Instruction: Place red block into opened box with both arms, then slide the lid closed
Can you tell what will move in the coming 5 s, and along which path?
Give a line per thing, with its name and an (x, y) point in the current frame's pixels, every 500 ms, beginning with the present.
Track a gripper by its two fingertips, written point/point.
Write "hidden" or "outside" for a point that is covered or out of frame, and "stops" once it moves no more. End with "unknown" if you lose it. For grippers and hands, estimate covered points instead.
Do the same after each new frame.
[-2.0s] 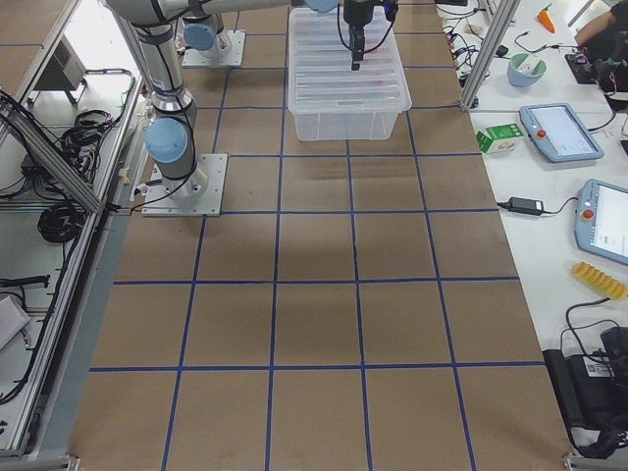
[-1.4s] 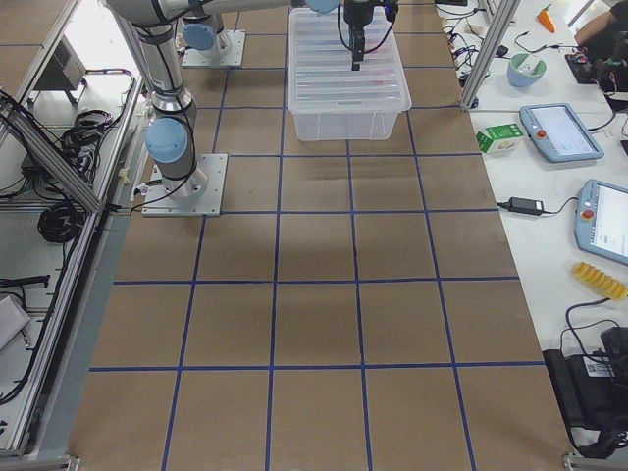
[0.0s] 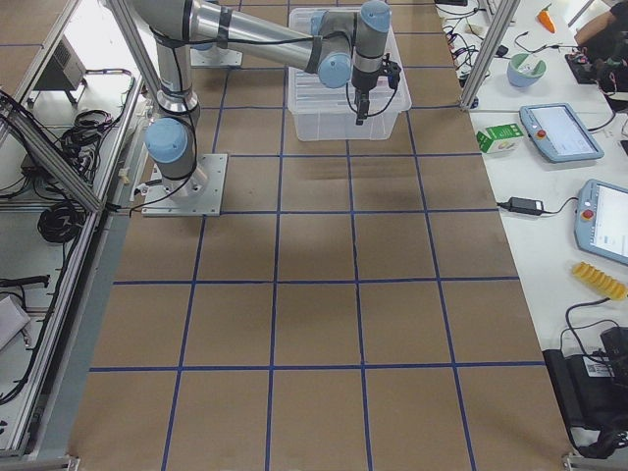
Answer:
clear plastic box lid: (346, 58) (347, 67) (348, 75) (349, 83) (350, 91) stops
robot's left gripper: outside outside outside outside outside (331, 5)/(335, 13) (334, 17)/(339, 25) (337, 25)/(340, 30) (343, 8)/(345, 12) outside (340, 15)/(340, 19)
robot's right gripper: (358, 105)/(359, 124) (358, 120)/(361, 137) (361, 136)/(364, 154) (362, 147)/(364, 165) (362, 152)/(364, 171) (369, 127)/(371, 147) (364, 65)/(365, 87) (352, 54)/(354, 73) stops

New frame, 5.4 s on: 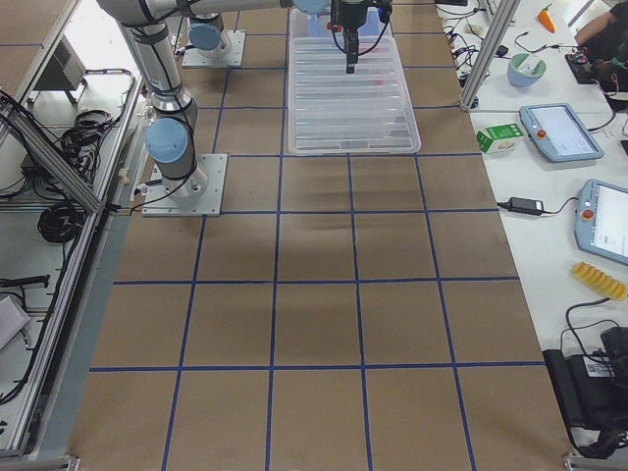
clear plastic box lid: (350, 93) (350, 93) (350, 93) (350, 93) (350, 93) (350, 93) (350, 93) (350, 93) (349, 86) (348, 74) (346, 62)
red block: (331, 27) (330, 50) (330, 60) (330, 60) (330, 60) (330, 60) hidden hidden hidden hidden hidden
robot's left gripper: (334, 28)/(334, 32) (332, 38)/(332, 42) (331, 44)/(332, 49) (331, 46)/(332, 51) (337, 31)/(338, 43) (342, 4)/(344, 16) outside outside stops
robot's right gripper: (348, 55)/(350, 73) (348, 55)/(350, 73) (348, 54)/(350, 73) (348, 55)/(350, 73) (350, 56)/(352, 75) (358, 81)/(361, 101) (353, 123)/(357, 147) (349, 154)/(351, 177) (346, 155)/(348, 179) (347, 138)/(350, 161) (346, 119)/(350, 139)

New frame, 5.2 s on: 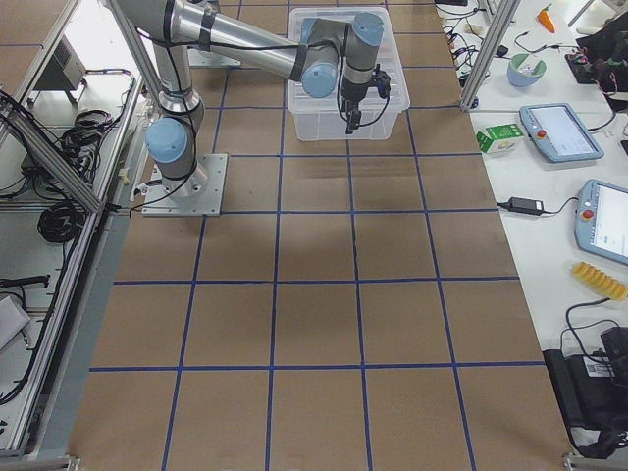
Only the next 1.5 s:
robot's right gripper: (345, 113)/(349, 133) (352, 102)/(357, 122) (355, 62)/(359, 82) (349, 49)/(352, 68)

